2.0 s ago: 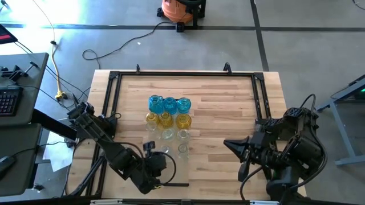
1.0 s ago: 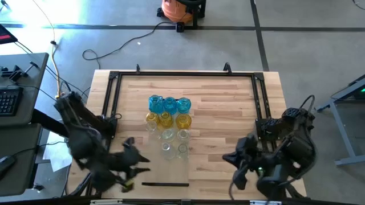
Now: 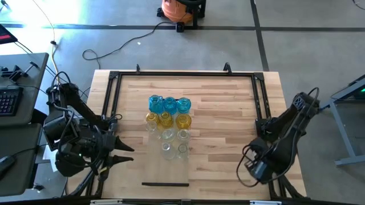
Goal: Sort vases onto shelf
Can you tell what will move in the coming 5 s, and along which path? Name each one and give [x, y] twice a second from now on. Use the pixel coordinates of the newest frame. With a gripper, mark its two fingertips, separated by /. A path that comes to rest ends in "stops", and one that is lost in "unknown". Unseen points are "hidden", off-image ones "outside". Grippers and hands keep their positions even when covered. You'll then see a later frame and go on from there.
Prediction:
clear ribbed glass vase: [255, 156] [255, 156] [254, 156] [254, 157] [253, 157] [249, 159] [230, 164] [207, 169] [198, 170] [189, 173] [182, 174]
robot's left gripper: [135, 151]/[134, 158] [135, 151]/[134, 158] [135, 151]/[134, 158] [135, 151]/[134, 158] [135, 151]/[134, 158] [135, 151]/[134, 158] [135, 151]/[134, 158] [136, 152]/[135, 159] [137, 161]/[136, 168] [149, 173]/[149, 180] [156, 178]/[156, 185]
robot's right gripper: [261, 161]/[261, 161] [259, 158]/[261, 157] [255, 156]/[261, 152] [254, 158]/[259, 155] [258, 158]/[258, 158] [255, 164]/[255, 164] [246, 167]/[246, 167] [217, 167]/[217, 167] [206, 165]/[206, 165] [197, 166]/[197, 166] [189, 169]/[189, 169]

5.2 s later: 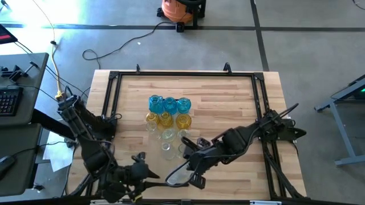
robot's left gripper: [160, 178]/[159, 184] [168, 181]/[168, 181] [172, 178]/[172, 178] [175, 178]/[175, 178] [177, 178]/[177, 178] [176, 180]/[176, 180] [176, 181]/[176, 181] [174, 182]/[174, 182] [169, 178]/[169, 178] [171, 176]/[171, 176] [171, 176]/[171, 176]
robot's right gripper: [187, 168]/[187, 168] [185, 165]/[185, 164] [186, 167]/[186, 167] [186, 168]/[186, 168] [185, 172]/[185, 171] [184, 177]/[185, 175] [182, 177]/[182, 176] [182, 177]/[182, 175] [182, 176]/[182, 174] [182, 175]/[182, 173] [179, 176]/[179, 174]

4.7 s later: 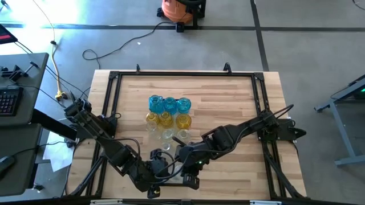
clear ribbed glass vase: [176, 172] [175, 172] [175, 172] [174, 171] [173, 170] [173, 169] [173, 169] [170, 167] [164, 165] [161, 166] [158, 163]
robot's left gripper: [171, 176]/[171, 176] [171, 176]/[171, 176] [170, 179]/[170, 179] [169, 180]/[169, 180] [166, 183]/[166, 183] [153, 173]/[153, 173] [141, 163]/[141, 163] [134, 161]/[134, 161] [130, 166]/[130, 166] stops
robot's right gripper: [181, 175]/[181, 173] [177, 175]/[177, 173] [176, 175]/[177, 172] [175, 176]/[176, 172] [178, 178]/[179, 174] [185, 171]/[185, 170] [183, 168]/[183, 168] [178, 170]/[178, 170] [172, 166]/[172, 166] [168, 168]/[168, 168] [159, 171]/[159, 171]

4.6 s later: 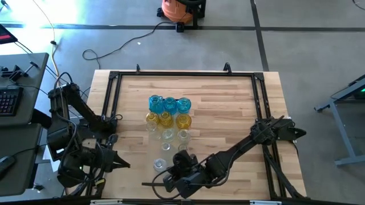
clear ribbed glass vase: [161, 166] [157, 163] [154, 160] [153, 159] [153, 159] [153, 159] [153, 157] [153, 153] stops
robot's left gripper: [130, 166]/[130, 166] [129, 167]/[129, 167] [126, 170]/[126, 170] [127, 181]/[127, 181] [142, 177]/[142, 177] [155, 172]/[155, 172] [154, 167]/[154, 167] [153, 162]/[153, 162] [154, 160]/[154, 160] [152, 164]/[152, 164] [125, 134]/[125, 134]
robot's right gripper: [167, 168]/[167, 168] [159, 170]/[159, 170] [157, 166]/[157, 166] [153, 178]/[153, 178] [184, 192]/[184, 192] [208, 181]/[208, 181] [209, 182]/[209, 182] [209, 182]/[209, 182] [209, 182]/[209, 182] [208, 183]/[208, 183] [212, 172]/[212, 172]

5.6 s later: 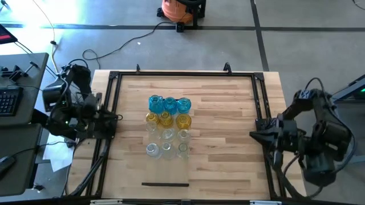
robot's left gripper: [119, 116]/[119, 116] [110, 137]/[110, 137] [85, 159]/[85, 159] [61, 131]/[60, 131] [64, 120]/[64, 120] [71, 134]/[71, 134] [55, 161]/[55, 161] [74, 172]/[74, 172] [124, 155]/[124, 155] [124, 122]/[124, 122] [131, 99]/[131, 99]
robot's right gripper: [249, 135]/[249, 135] [245, 145]/[245, 145] [248, 171]/[248, 171] [258, 184]/[258, 184] [256, 181]/[256, 181] [255, 175]/[255, 175] [261, 181]/[261, 181] [260, 181]/[260, 181] [260, 181]/[260, 181] [254, 175]/[254, 175] [256, 149]/[256, 149]

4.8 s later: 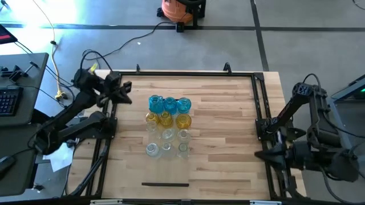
robot's left gripper: [131, 105]/[131, 105] [119, 105]/[119, 105] [112, 79]/[112, 79] [117, 68]/[117, 69] [122, 79]/[122, 79] [121, 81]/[121, 81] [122, 81]/[122, 81] [122, 81]/[122, 81] [123, 82]/[123, 82] [125, 87]/[125, 87] [126, 88]/[126, 88]
robot's right gripper: [254, 156]/[254, 156] [258, 141]/[258, 141] [260, 125]/[260, 125] [265, 103]/[265, 103] [254, 109]/[254, 109] [248, 122]/[248, 122] [246, 127]/[246, 127] [245, 146]/[245, 146] [243, 156]/[243, 156] [239, 156]/[239, 156] [242, 140]/[242, 140]

